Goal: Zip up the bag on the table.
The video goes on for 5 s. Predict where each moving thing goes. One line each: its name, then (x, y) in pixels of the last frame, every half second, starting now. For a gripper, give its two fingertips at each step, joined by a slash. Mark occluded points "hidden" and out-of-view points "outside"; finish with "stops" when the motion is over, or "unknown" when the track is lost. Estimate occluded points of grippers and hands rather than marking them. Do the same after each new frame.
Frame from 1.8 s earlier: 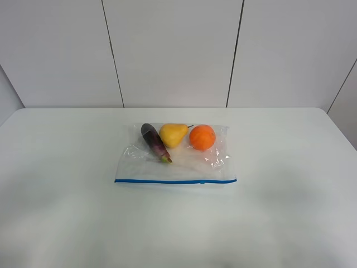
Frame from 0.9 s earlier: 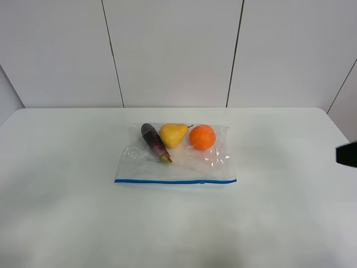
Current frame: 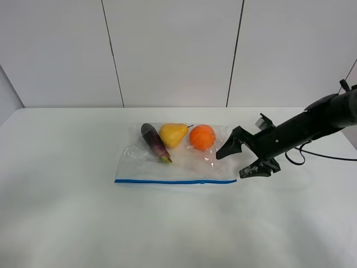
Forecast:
clear zip bag with blue zipper: (176, 154) (176, 154) (175, 154) (174, 154) (173, 155) (173, 154) (168, 135) (167, 131) stops
purple eggplant: (156, 143) (156, 143) (155, 142) (155, 142) (155, 141) (155, 141) (150, 128) stops
yellow pear: (173, 135) (173, 135) (173, 135) (173, 135) (173, 135) (173, 134) (170, 127) stops
round orange: (202, 137) (202, 137) (202, 138) (202, 139) (202, 140) (201, 140) (196, 128) stops
right gripper: (217, 158)/(240, 176) (206, 169)/(228, 185) (208, 173)/(224, 185) (211, 177)/(220, 184) (213, 181)/(215, 184) (213, 181)/(215, 183) (205, 145)/(206, 147) (201, 134)/(203, 137) (199, 128)/(201, 131) stops

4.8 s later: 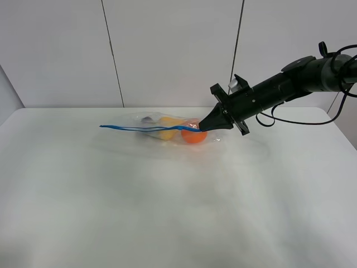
left gripper: outside outside (132, 74)/(145, 112) (148, 85)/(160, 122) (176, 103)/(184, 140) (183, 120)/(187, 135) (184, 127)/(185, 130) (181, 124)/(182, 126) (167, 119)/(168, 121) (144, 114)/(145, 116) (120, 110)/(121, 113)

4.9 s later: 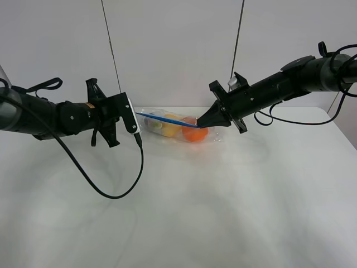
left gripper: (121, 110)/(122, 112) (113, 109)/(116, 115) (105, 109)/(110, 119) (82, 102)/(94, 115) (75, 108)/(90, 115) (77, 118)/(97, 118) (45, 137)/(81, 134) (16, 154)/(58, 155) (4, 164)/(49, 166) outside outside

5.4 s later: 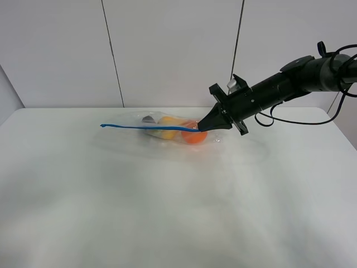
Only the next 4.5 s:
clear zip bag with blue zipper: (166, 128) (167, 131) (174, 150) (175, 153) stops
purple eggplant: (152, 126) (151, 129) (153, 141) stops
right gripper: (198, 128)/(200, 131) (197, 128)/(213, 141) (227, 119)/(256, 122) (256, 112)/(290, 113) (285, 120)/(325, 121) (314, 171)/(349, 172) (340, 231)/(356, 234) (350, 218)/(356, 221) outside outside

